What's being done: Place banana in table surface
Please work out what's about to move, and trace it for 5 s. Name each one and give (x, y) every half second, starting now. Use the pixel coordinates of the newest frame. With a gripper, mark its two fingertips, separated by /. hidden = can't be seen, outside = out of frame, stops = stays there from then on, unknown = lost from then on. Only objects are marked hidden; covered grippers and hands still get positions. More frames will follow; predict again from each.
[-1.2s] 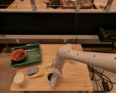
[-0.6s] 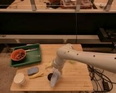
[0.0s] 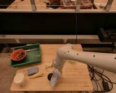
robot's right gripper: (59, 74)/(46, 69) (59, 74)/(46, 69) (59, 74)/(46, 69) (59, 74)/(46, 69) (57, 72)/(44, 67) (47, 67)/(35, 61) (45, 68)/(34, 60) (44, 72)/(35, 63) (43, 76)/(35, 66) (42, 76)/(36, 67) (43, 77)/(37, 67)

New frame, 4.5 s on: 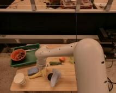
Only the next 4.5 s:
yellow banana: (37, 75) (37, 75) (37, 75) (37, 75) (37, 72) (35, 68) (32, 67) (34, 72) (37, 76) (38, 80)
robot's right gripper: (42, 76)/(36, 67) (43, 77)/(37, 67) (42, 77)/(38, 69) (41, 75)/(39, 72) (42, 70)/(41, 69) (40, 64)/(40, 63) (36, 63)/(35, 63) (37, 68)/(37, 68) (42, 75)/(38, 73) (45, 77)/(35, 72)

